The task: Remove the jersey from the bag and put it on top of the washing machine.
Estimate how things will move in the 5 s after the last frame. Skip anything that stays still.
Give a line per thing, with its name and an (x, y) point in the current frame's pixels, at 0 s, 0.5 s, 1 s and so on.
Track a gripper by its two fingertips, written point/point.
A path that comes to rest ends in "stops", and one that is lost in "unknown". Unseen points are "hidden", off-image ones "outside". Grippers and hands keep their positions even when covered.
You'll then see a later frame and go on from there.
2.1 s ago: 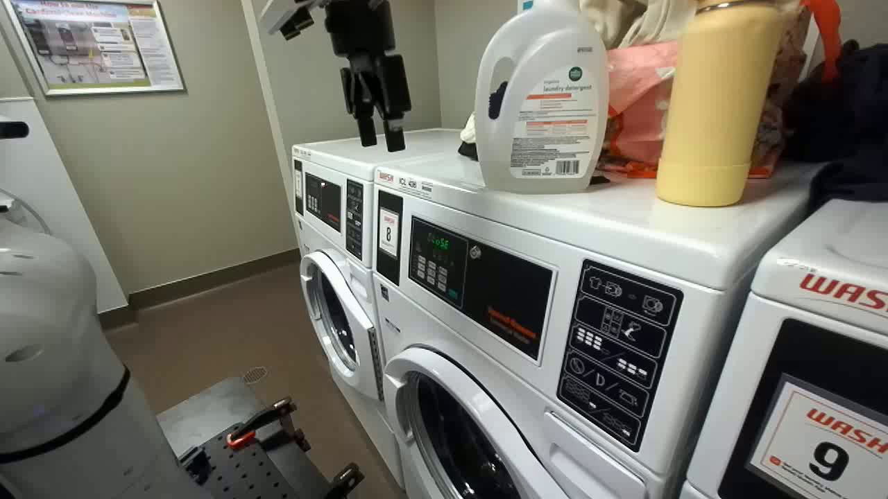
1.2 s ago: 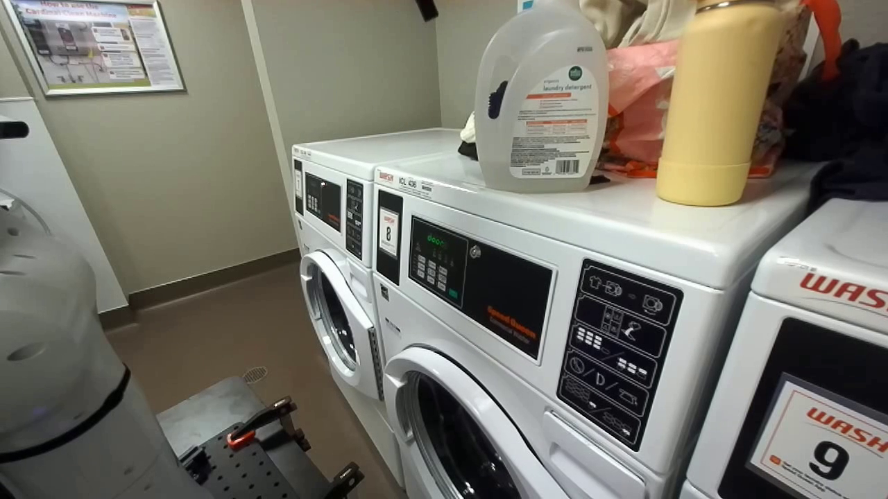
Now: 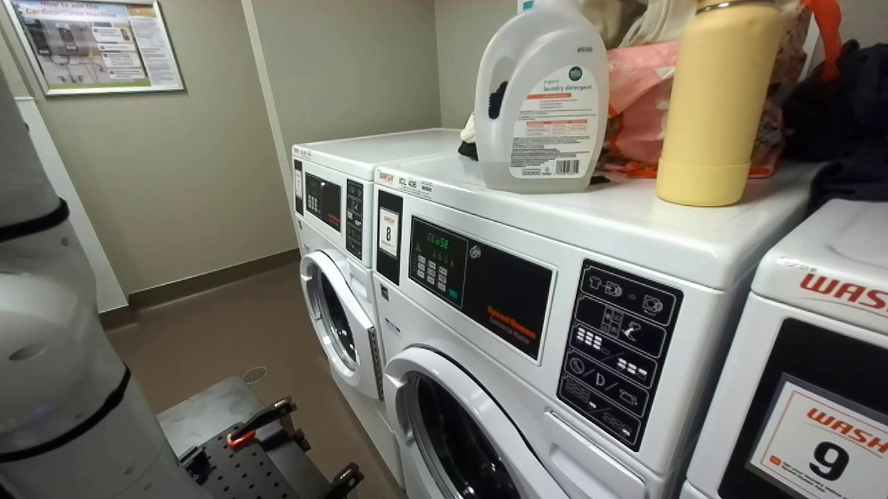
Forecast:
cream jersey: (647, 39) (647, 39) (647, 39) (647, 39) (652, 42) (649, 33) (646, 25) (640, 16) (580, 7) (506, 18) (448, 68)
gripper: outside outside outside/(577, 14) (628, 11)/(585, 33) (631, 41)/(595, 57) (629, 46)/(616, 52) (618, 17)/(612, 20) outside outside outside (382, 13)/(377, 15)

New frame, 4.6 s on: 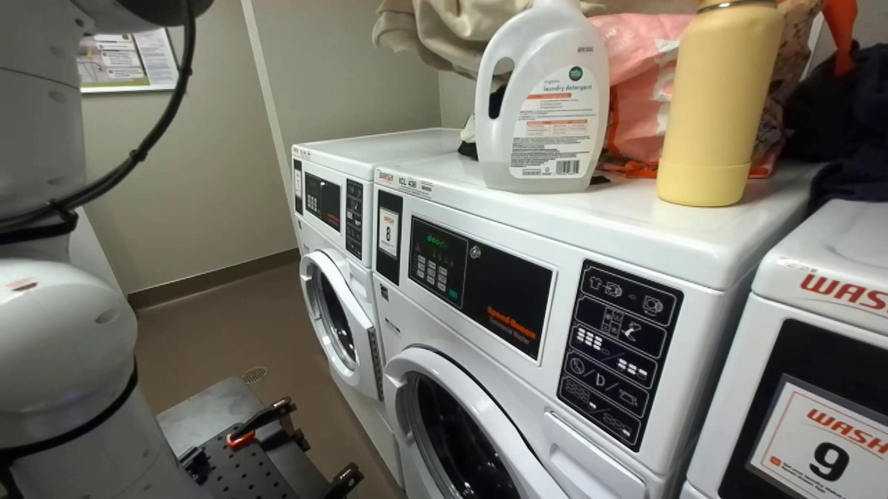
cream jersey: (493, 24) (437, 79) (422, 94) (405, 106) (386, 118) (371, 124) (359, 128) (372, 123) (388, 116) (413, 111) (427, 119)
gripper: outside (378, 22)/(373, 24) (366, 53)/(361, 54) (335, 68)/(330, 68) (310, 83)/(305, 83) (291, 90)/(286, 89) (273, 84)/(268, 83) (305, 70)/(300, 68) (351, 55)/(346, 55) (403, 50)/(395, 52) (454, 33)/(428, 44)

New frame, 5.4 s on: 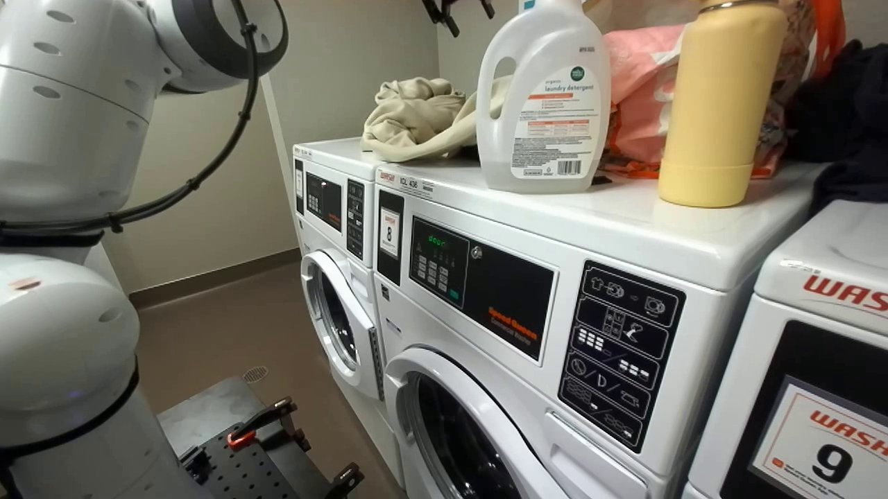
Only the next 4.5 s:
gripper: (489, 17)/(457, 35) (519, 36)/(486, 50) (527, 58)/(497, 67) (529, 77)/(509, 82) (521, 89)/(518, 90) (502, 65)/(501, 65) (458, 57)/(457, 57) (446, 99)/(444, 99) (467, 100)/(447, 99) (496, 34)/(463, 38)

